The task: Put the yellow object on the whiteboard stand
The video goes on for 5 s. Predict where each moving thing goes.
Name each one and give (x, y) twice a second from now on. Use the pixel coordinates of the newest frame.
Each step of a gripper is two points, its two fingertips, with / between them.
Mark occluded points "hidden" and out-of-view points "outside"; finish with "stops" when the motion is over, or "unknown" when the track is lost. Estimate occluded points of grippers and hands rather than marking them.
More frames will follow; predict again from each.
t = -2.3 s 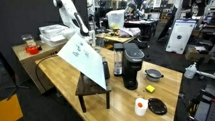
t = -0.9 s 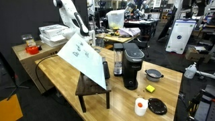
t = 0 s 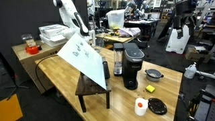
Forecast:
gripper: (191, 35)/(181, 37) (191, 33)/(181, 35) (182, 33)/(173, 35) (176, 40)/(167, 42) (176, 39)/(167, 42) (179, 47)/(173, 50) (180, 62)/(177, 66) (180, 62)/(176, 65) (170, 65)/(167, 67) (167, 71)/(164, 73) (166, 70)/(163, 73)

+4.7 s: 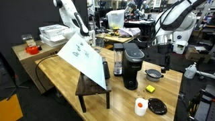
gripper: (167, 70)/(164, 73) (164, 69)/(161, 72) (159, 80)/(155, 85) (157, 83)/(153, 87) (157, 82)/(153, 86) (155, 82)/(150, 86) (158, 83)/(152, 87) (157, 86)/(151, 90) (156, 87)/(151, 92) (154, 86)/(149, 90) (153, 86)/(148, 91)

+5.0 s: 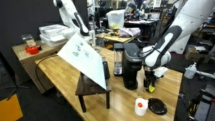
yellow sponge eraser: (150, 89) (150, 90) (151, 86) (153, 82) (155, 78) (155, 74) (149, 74) (143, 75) (133, 75) (120, 72) (112, 66)
gripper: (153, 86)/(148, 91) (152, 88)/(149, 91) (152, 88)/(150, 91) (154, 83)/(151, 85) (157, 76)/(154, 79) (156, 72)/(154, 75) (151, 69)/(150, 72) (144, 73)/(145, 76) (131, 73)/(134, 77) (120, 70)/(122, 74) (112, 64)/(113, 67)

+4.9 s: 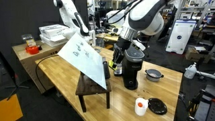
yellow sponge eraser: (113, 66) (106, 66) (105, 67) (107, 71) (107, 71) (106, 73) stops
gripper: (113, 64)/(114, 67) (106, 65)/(107, 68) (106, 66)/(107, 69) (106, 70)/(108, 73) (106, 70)/(108, 74) (105, 71)/(107, 75) (104, 71)/(107, 75) (106, 72)/(110, 77) (106, 71)/(111, 77) (108, 69)/(112, 75) (119, 69)/(123, 75)

